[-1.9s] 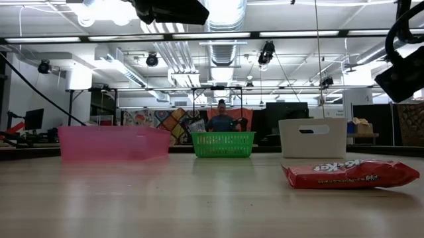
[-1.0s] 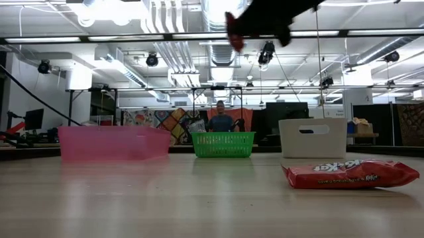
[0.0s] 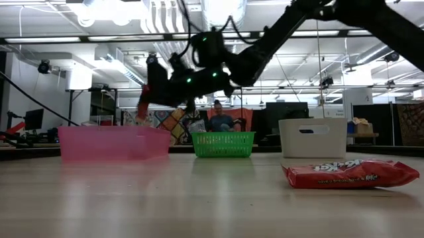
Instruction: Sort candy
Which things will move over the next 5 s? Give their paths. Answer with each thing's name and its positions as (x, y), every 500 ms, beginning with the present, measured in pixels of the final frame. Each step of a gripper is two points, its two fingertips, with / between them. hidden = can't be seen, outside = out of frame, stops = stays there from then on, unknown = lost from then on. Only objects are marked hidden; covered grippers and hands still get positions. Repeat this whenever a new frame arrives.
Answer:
red KitKat bag: (350, 175) (350, 175) (350, 175) (350, 175) (350, 175) (350, 175) (347, 171) (325, 139) (241, 74) (162, 74) hidden
robot's left gripper: outside (136, 15)/(140, 16) (145, 40)/(149, 36) (184, 46)/(188, 36) (273, 21)/outside (316, 141)/(348, 153) (305, 171)/(323, 185) (313, 152)/(313, 152) (239, 52)/(239, 52) (153, 59)/(153, 59) (111, 118)/(112, 118)
robot's right gripper: (147, 94)/(150, 96) (137, 99)/(147, 104) (140, 65)/(146, 71) outside/(226, 14) outside outside (418, 5)/(388, 27) outside/(418, 21) outside/(416, 4) outside/(397, 6) outside/(398, 5)

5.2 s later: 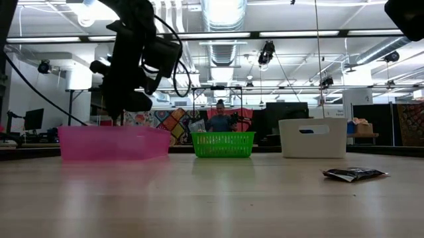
dark brown candy bar: (354, 175) (354, 175) (354, 175) (353, 174) (346, 173) (341, 173) (337, 173) (334, 173) (332, 173) (330, 172) (325, 170)
robot's left gripper: (111, 116)/(113, 118) (159, 83)/(166, 86) outside (223, 6)/outside (223, 8)/outside outside outside outside (214, 18)/(214, 18) (287, 117)/(287, 117) (291, 170)/(291, 170)
robot's right gripper: outside/(397, 6) (387, 59)/(373, 66) (384, 129)/(360, 126) (373, 150)/(350, 144) (363, 187)/(341, 175) (346, 179)/(345, 178) (308, 90)/(308, 90) (302, 83)/(302, 83) (392, 102)/(392, 102) (365, 135)/(367, 140) (361, 151)/(370, 171)

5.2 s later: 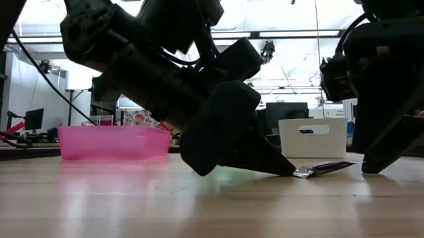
dark brown candy bar: (323, 169) (321, 170) (320, 170) (309, 141) (296, 104) (308, 100) hidden hidden hidden hidden hidden
robot's left gripper: (290, 173)/(290, 173) (287, 180)/(287, 180) (284, 193)/(284, 193) (280, 171)/(280, 171) (231, 69)/(231, 69) (181, 12)/(181, 12) (126, 39)/(126, 39) (100, 76)/(100, 76) (101, 76)/(101, 76) stops
robot's right gripper: (355, 155)/(366, 175) (319, 150)/(329, 174) (319, 168)/(326, 181) (310, 167)/(311, 167) (292, 88)/(292, 88) (309, 80)/(309, 80) (304, 95)/(310, 94) (296, 90)/(295, 91) (311, 96)/(309, 96) (310, 96)/(310, 99) (326, 77)/(325, 81)

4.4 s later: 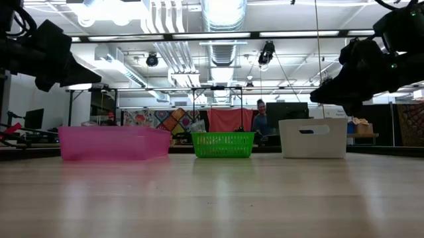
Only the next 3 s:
robot's right gripper: (310, 96)/(310, 99) (317, 81)/(317, 85) (348, 53)/(342, 54) (342, 60)/(337, 62) (335, 64)/(332, 67) stops

